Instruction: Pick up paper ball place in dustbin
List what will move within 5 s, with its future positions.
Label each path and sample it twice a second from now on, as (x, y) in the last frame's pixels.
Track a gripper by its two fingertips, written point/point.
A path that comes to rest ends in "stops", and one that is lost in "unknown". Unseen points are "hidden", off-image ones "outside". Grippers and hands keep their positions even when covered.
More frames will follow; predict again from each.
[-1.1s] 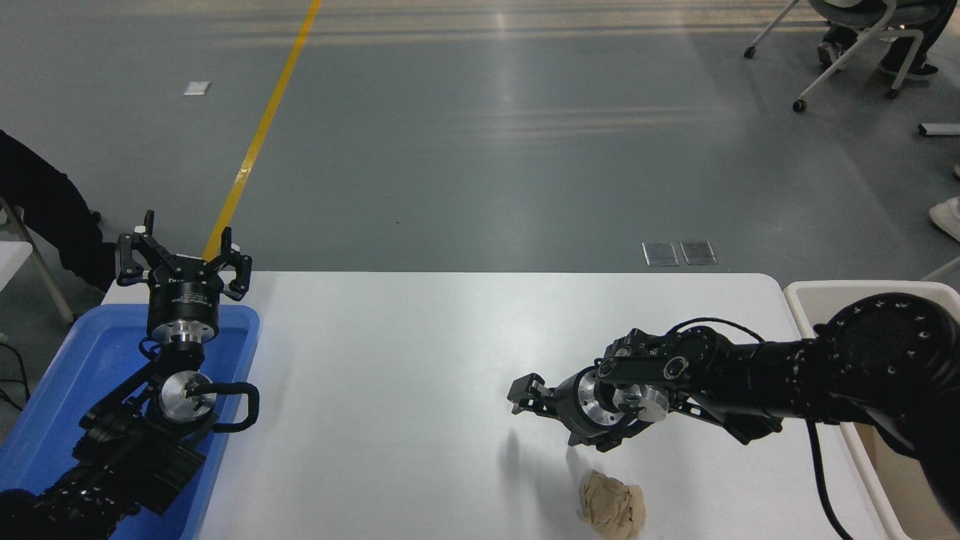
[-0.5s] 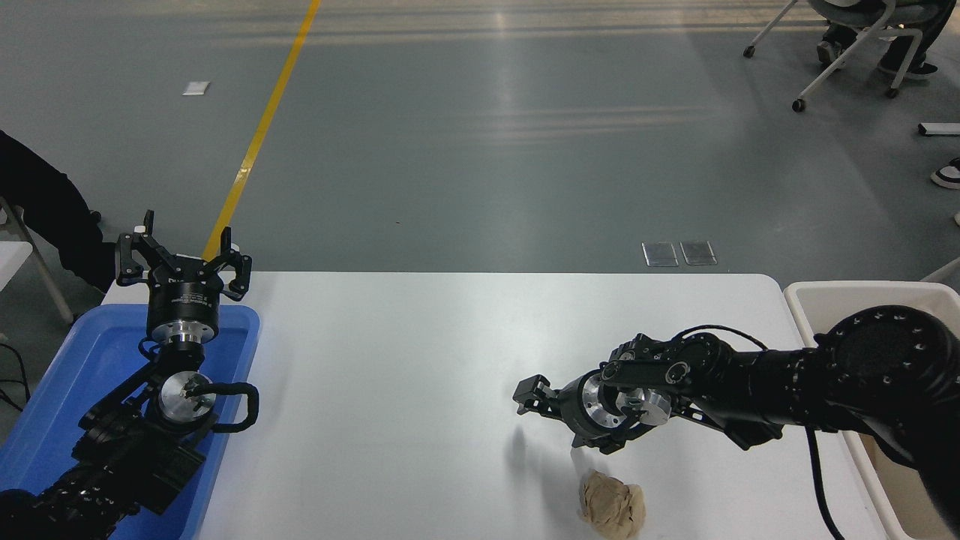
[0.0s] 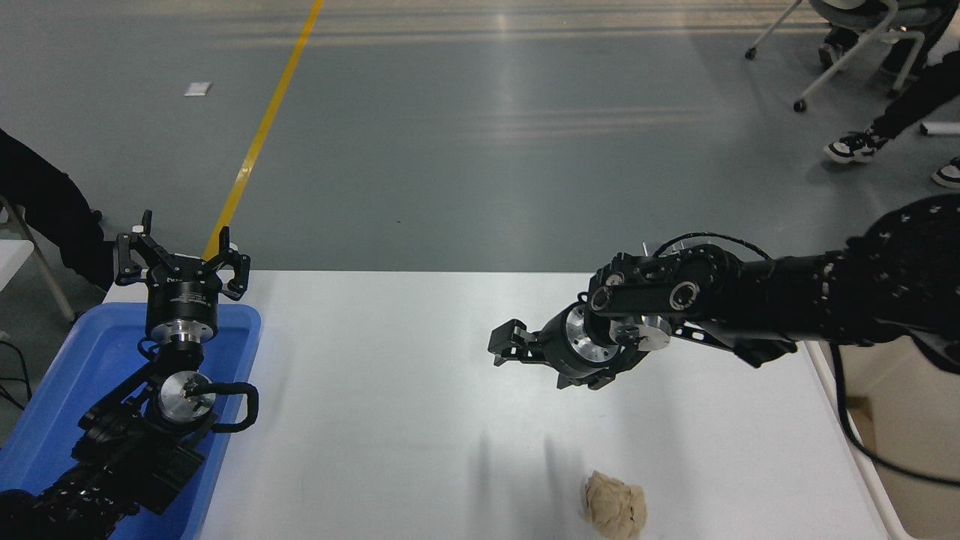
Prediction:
crumpled brown paper ball: (612, 505) (612, 505) (612, 505) (612, 505) (612, 505) (612, 506) (613, 511) (630, 501) (688, 405) (729, 334) (795, 275)
robot's right gripper: (502, 358)/(560, 379) (589, 273)/(665, 276) (646, 324)/(733, 309) (697, 419)/(775, 385) (635, 482)/(702, 454) (596, 491)/(657, 473) (593, 492)/(632, 482) (613, 495)/(613, 495) (671, 400)/(671, 400) (723, 288)/(723, 288) (760, 250)/(760, 250)

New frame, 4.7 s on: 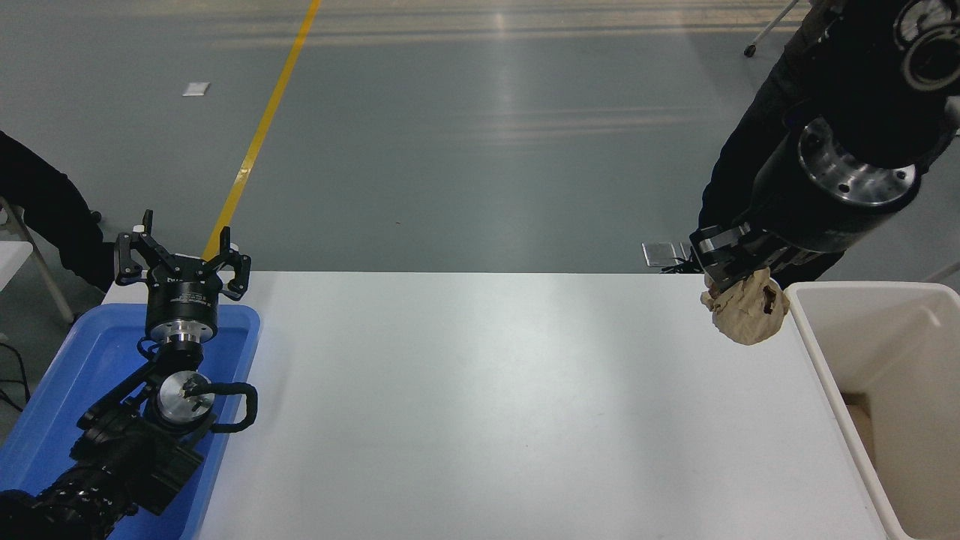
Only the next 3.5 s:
crumpled brown paper ball: (747, 306) (829, 254) (876, 224) hidden (936, 416) (897, 449) hidden hidden
robot's right gripper: (731, 273)/(731, 273) (797, 227)/(797, 227) (933, 211)/(933, 211) outside (943, 385)/outside (905, 402)/outside (910, 333)/outside (762, 299)/(835, 318)

